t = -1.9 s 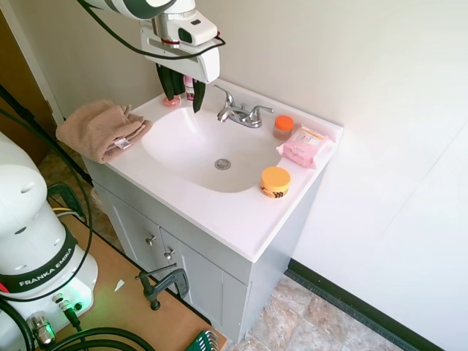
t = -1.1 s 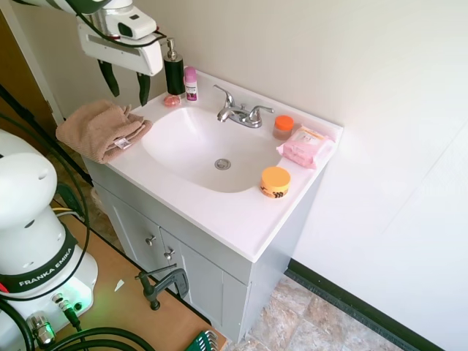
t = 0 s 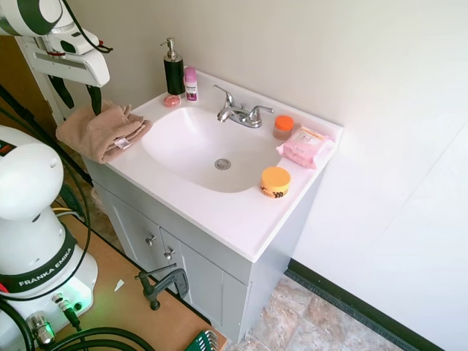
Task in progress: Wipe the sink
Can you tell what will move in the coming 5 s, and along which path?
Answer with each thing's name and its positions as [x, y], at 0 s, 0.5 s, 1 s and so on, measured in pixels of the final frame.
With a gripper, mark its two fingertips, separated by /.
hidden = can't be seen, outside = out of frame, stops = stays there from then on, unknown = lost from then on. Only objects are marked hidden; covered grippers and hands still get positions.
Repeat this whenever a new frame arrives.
brown towel: [102, 130] [102, 130] [103, 132] [103, 133] [107, 133] [116, 133] [125, 134] [137, 135] [156, 144] [177, 158] [202, 170]
gripper: [98, 110]/[74, 104] [114, 115]/[92, 108] [117, 128]/[96, 121] [119, 131]/[98, 124] [117, 130]/[99, 124] [113, 128]/[103, 125] [119, 125]/[117, 124] [140, 127]/[138, 126] [163, 139]/[162, 137] [182, 155]/[180, 154] [207, 165]/[205, 165]

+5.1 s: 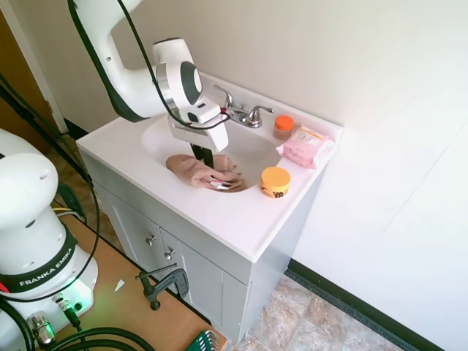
brown towel: [205, 172] [222, 175] [235, 175] [236, 169] [227, 163] [216, 159] [206, 157] [196, 156] [187, 153] [176, 149] [156, 141]
gripper: [210, 167]/[208, 167] [226, 174]/[224, 173] [241, 172]/[238, 172] [240, 164]/[238, 163] [227, 152]/[225, 152] [212, 142]/[210, 141] [197, 142]/[195, 142] [187, 142]/[186, 142] [175, 137]/[173, 136] [166, 134]/[164, 133] [146, 121]/[144, 119]

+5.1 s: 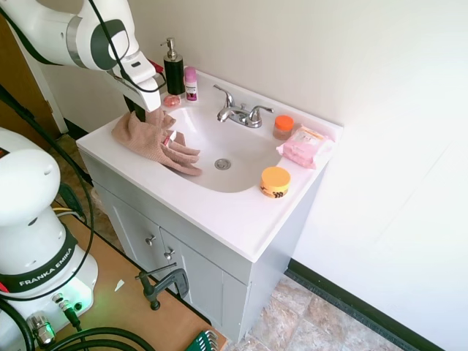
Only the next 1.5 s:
brown towel: [153, 140] [125, 131] [119, 130] [119, 131]
gripper: [143, 121]/[141, 119] [108, 107]/[105, 106] [87, 98]/[84, 96] [102, 108]/[100, 107]

